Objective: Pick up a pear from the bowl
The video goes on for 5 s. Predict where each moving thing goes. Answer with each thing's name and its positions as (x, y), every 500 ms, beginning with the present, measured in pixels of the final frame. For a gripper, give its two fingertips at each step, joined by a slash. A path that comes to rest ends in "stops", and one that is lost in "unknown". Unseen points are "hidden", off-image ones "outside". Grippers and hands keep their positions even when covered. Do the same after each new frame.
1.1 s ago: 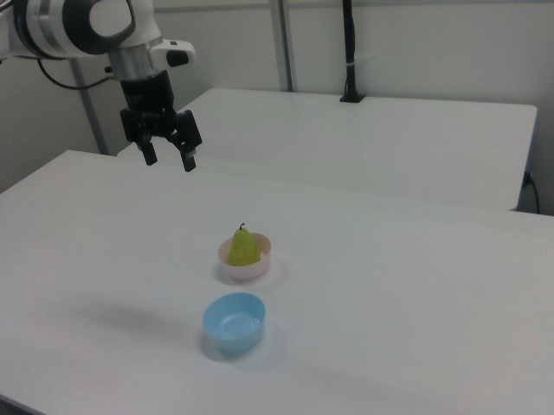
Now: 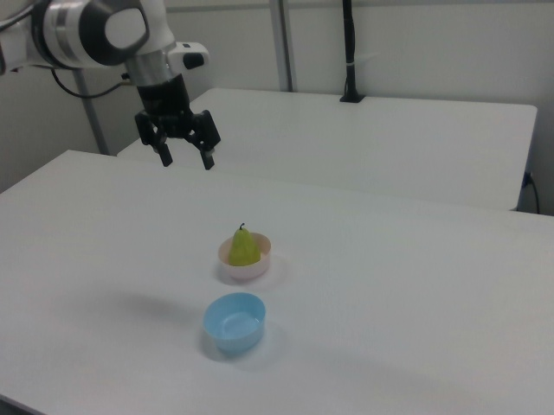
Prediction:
green pear: (244, 249) (244, 249) (244, 249) (244, 249) (244, 249) (244, 249) (240, 231) (254, 227) (290, 244) (327, 261) (347, 270)
gripper: (209, 167)/(171, 165) (249, 194)/(211, 192) (262, 226)/(225, 225) (261, 247)/(230, 245) (259, 254)/(228, 253) (257, 256)/(232, 255) (256, 245)/(231, 244) (255, 214)/(230, 213) (304, 223)/(276, 222) (349, 256)/(321, 254) (364, 278)/(336, 276)

